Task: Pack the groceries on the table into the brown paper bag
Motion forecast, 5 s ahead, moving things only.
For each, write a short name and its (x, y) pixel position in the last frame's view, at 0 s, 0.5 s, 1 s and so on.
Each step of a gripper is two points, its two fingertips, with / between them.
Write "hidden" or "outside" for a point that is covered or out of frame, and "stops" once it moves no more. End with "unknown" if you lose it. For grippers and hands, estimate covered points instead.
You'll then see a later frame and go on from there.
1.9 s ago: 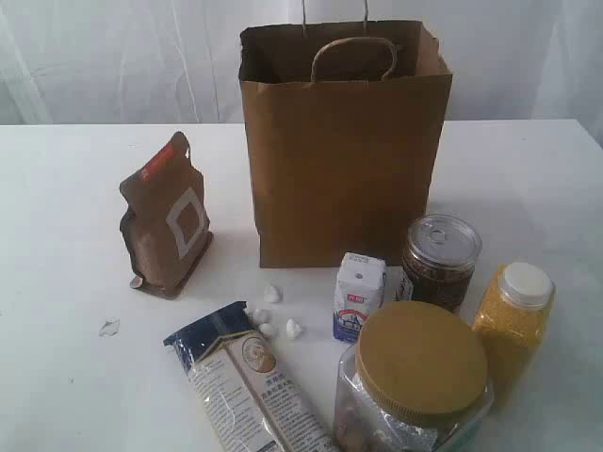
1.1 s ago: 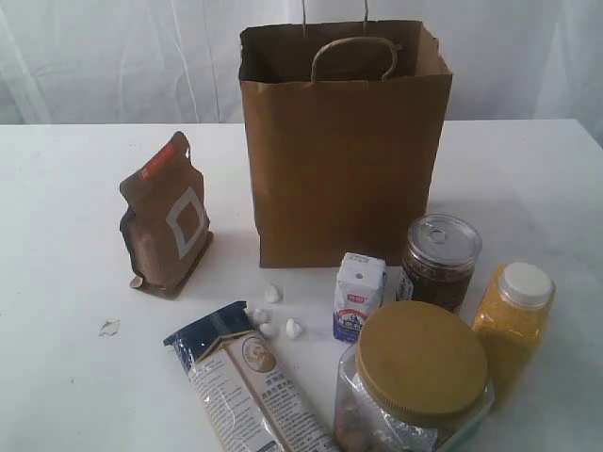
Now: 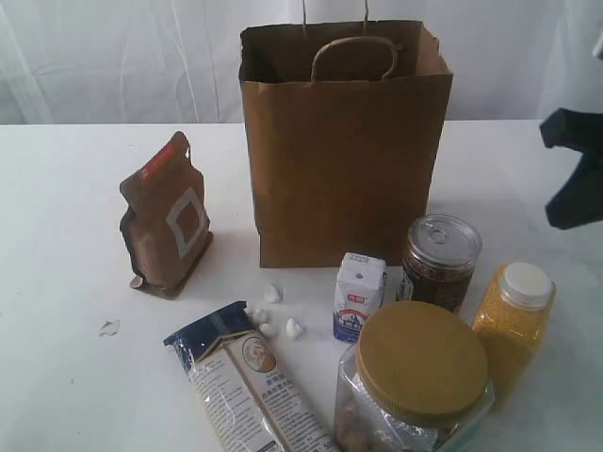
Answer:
robot's right gripper: (556, 219)/(556, 219) (474, 182)/(474, 182) (422, 220)/(422, 220) (410, 217)/(431, 201) (388, 234)/(438, 194) (387, 247)/(439, 205) (387, 269)/(461, 218) (412, 260)/(486, 205) (380, 254)/(455, 224) (397, 255)/(453, 230) (399, 257)/(454, 232)

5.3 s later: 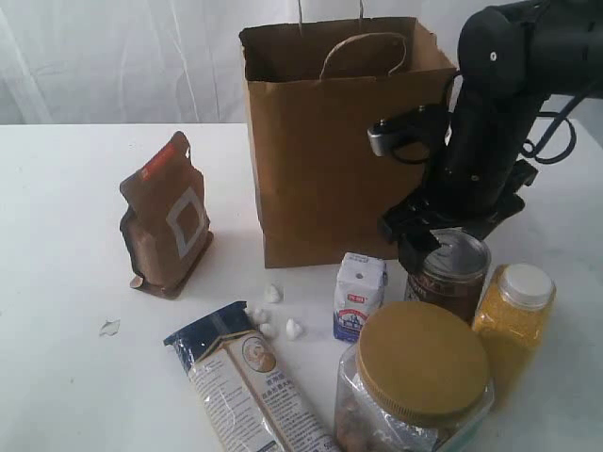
dark can with silver lid: (446, 283) (428, 222) (411, 160) (339, 81) (269, 7) (292, 8) (320, 16) (356, 25) (371, 48) (368, 75) (369, 83)
robot's right gripper: (409, 264)/(466, 238) (414, 208)/(478, 184) (367, 89)/(437, 77) outside outside outside outside outside outside (326, 28)/(385, 11) (328, 42)/(387, 25)

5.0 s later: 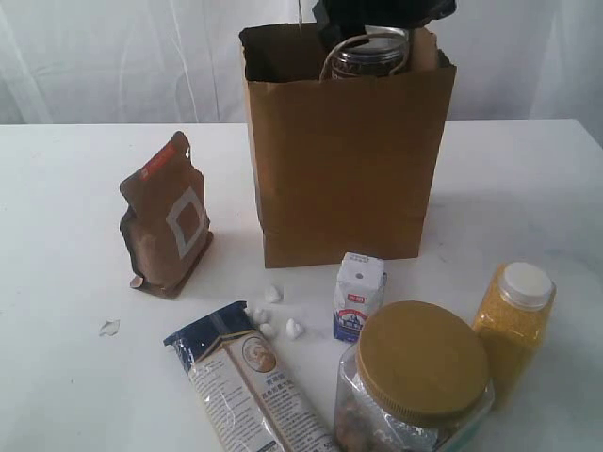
robot's right gripper: (328, 42)/(387, 25) (322, 38)/(390, 19) (321, 38)/(390, 19) (339, 51)/(412, 31) outside (471, 146)/(561, 126) (497, 295)/(592, 287) (473, 226)/(565, 252) (486, 240)/(572, 282) (470, 262)/(553, 298) (468, 264)/(541, 296)

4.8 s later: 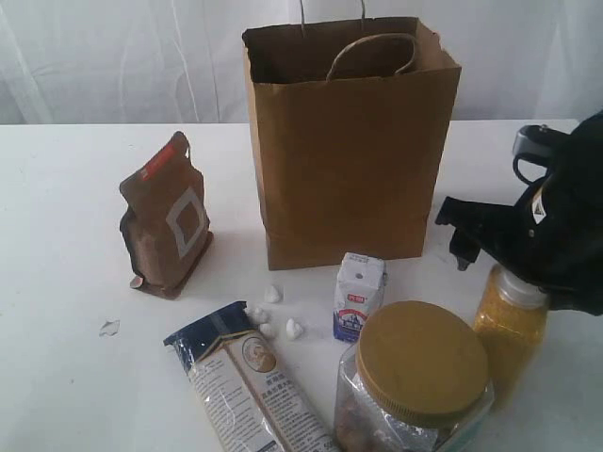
yellow grain bottle with white cap: (507, 335) (502, 332) (502, 329) (502, 314) (508, 274) (548, 229) (539, 87) (394, 9) hidden (328, 9) (335, 13)
robot's right gripper: (465, 263)/(546, 298) (478, 271)/(540, 295) (481, 266)/(542, 286) (480, 247)/(542, 259) (483, 231)/(545, 239) (535, 162)/outside outside outside outside outside outside

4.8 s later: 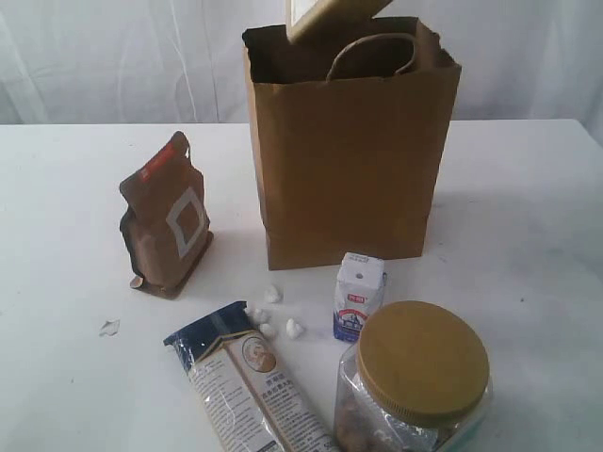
brown paper bag: (351, 144) (350, 141) (343, 133) (340, 133) stops
robot's right gripper: outside outside outside (441, 19)/(441, 19) outside (530, 342)/(530, 342) (578, 228)/(578, 228) outside (544, 370)/(544, 370) (502, 369)/(589, 314) (458, 398)/(530, 354)

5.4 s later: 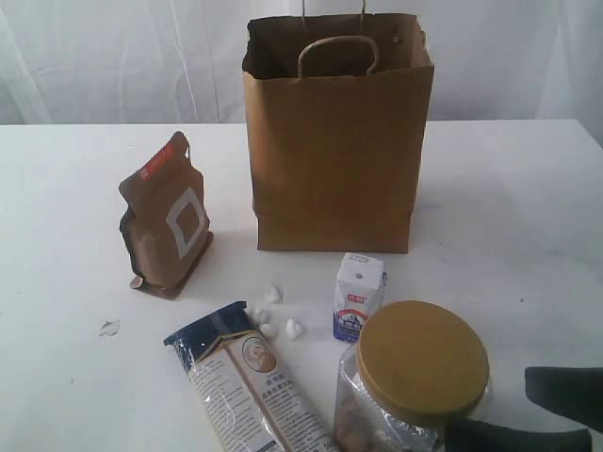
clear nut jar with gold lid: (414, 390) (414, 390) (414, 390) (414, 390) (414, 390) (414, 390) (414, 390) (420, 388) (471, 369) (529, 341) (529, 341)
robot's right gripper: (453, 439)/(525, 386) (460, 379)/(537, 346) (445, 296)/(511, 219) (368, 309)/(369, 307) (384, 186)/(384, 186) (410, 210)/(410, 210) (471, 274)/(471, 274) (276, 396)/(276, 396) (371, 366)/(371, 366) (464, 271)/(464, 271) outside

